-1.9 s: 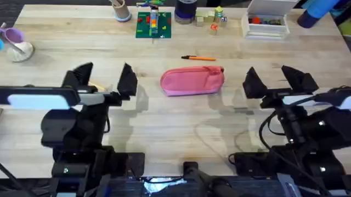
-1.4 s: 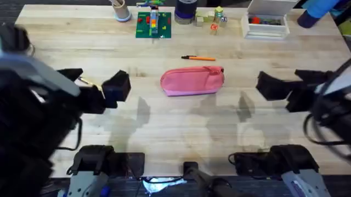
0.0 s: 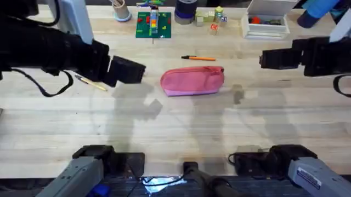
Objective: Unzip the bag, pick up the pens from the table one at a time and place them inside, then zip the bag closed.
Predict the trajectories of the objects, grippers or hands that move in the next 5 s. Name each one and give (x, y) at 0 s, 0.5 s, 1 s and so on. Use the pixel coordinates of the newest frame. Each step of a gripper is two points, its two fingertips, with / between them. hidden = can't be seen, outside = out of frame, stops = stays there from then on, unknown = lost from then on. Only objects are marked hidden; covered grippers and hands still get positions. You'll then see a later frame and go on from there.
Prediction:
robot's left gripper: (111, 57)/(139, 69) (133, 42)/(151, 72) (134, 40)/(151, 72) (140, 47)/(149, 79) (151, 52)/(155, 80) (160, 55)/(162, 79) (167, 65)/(168, 86) (172, 65)/(172, 85) (172, 75)/(172, 77) stops
robot's right gripper: (264, 58)/(296, 57) (264, 58)/(296, 56) (264, 58)/(296, 56) (265, 52)/(298, 49) (265, 51)/(298, 49) (265, 51)/(298, 49) (265, 51)/(298, 49) (265, 51)/(298, 49) (265, 51)/(298, 49) (265, 51)/(298, 51) (253, 50)/(280, 52)

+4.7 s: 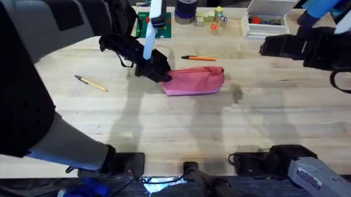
robot's right gripper: (264, 49)/(294, 54) (242, 54)/(268, 48) (229, 69)/(250, 42) (228, 73)/(242, 39) (230, 78)/(240, 43) (226, 84)/(231, 52) (219, 89)/(221, 63) (214, 88)/(215, 63) (211, 85)/(212, 68) (212, 75)/(212, 75) (212, 71)/(212, 71)

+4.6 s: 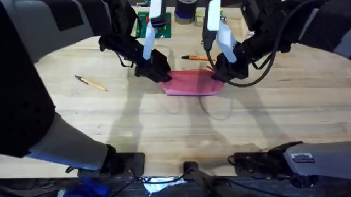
pink zippered pencil bag: (192, 82) (193, 80) (193, 79) (194, 78) (196, 77) (196, 76) (194, 72) (186, 71) (187, 73) (190, 76) (191, 76)
robot's left gripper: (172, 76)/(172, 76) (172, 76)/(172, 76) (172, 76)/(172, 76) (172, 76)/(172, 76) (172, 76)/(172, 76) (171, 76)/(171, 76) (169, 77)/(169, 77) (166, 78)/(166, 78) (163, 79)/(163, 79) (172, 75)/(172, 75) (172, 75)/(172, 75)
robot's right gripper: (212, 75)/(212, 75) (213, 70)/(213, 70) (212, 67)/(212, 67) (211, 67)/(211, 67) (213, 61)/(213, 60) (210, 61)/(210, 61) (203, 58)/(203, 58) (188, 54)/(188, 54) (168, 57)/(168, 56) (181, 67)/(183, 37) (198, 61)/(206, 28)

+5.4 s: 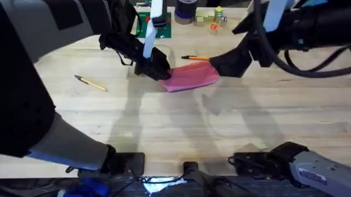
robot's right gripper: (211, 57)/(232, 31) (215, 57)/(242, 48) (217, 53)/(245, 57) (221, 55)/(250, 61) (238, 47)/(269, 58) (230, 50)/(258, 63) (217, 54)/(242, 65) (211, 56)/(235, 67) (209, 56)/(231, 67) (215, 59)/(225, 65) (216, 63)/(221, 66)

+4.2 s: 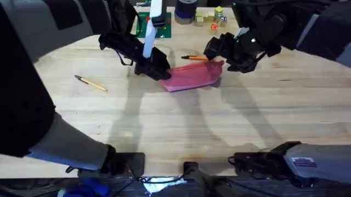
robot's right gripper: (212, 58)/(229, 66) (215, 62)/(222, 66) (217, 64)/(220, 65) (220, 64)/(220, 64) (220, 64)/(221, 64) (223, 61)/(223, 61) (221, 60)/(221, 60) (213, 49)/(213, 49) (201, 58)/(201, 58) (195, 63)/(195, 63) (190, 70)/(190, 70)

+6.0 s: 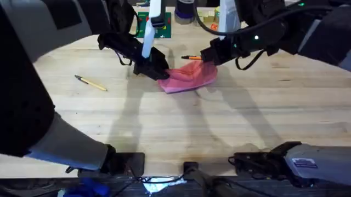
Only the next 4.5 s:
pink zippered pencil bag: (188, 77) (180, 75) (174, 73) (182, 78) (185, 80) (185, 80) (185, 80) (185, 79) (187, 78) (188, 77)
robot's right gripper: (204, 56)/(204, 56) (179, 49)/(179, 49) (172, 51)/(172, 51) (184, 56)/(184, 55) (190, 71)/(212, 64) (194, 61)/(219, 53) (203, 50)/(231, 55) (200, 42)/(226, 53) (199, 44)/(227, 52) (196, 55)/(223, 62)

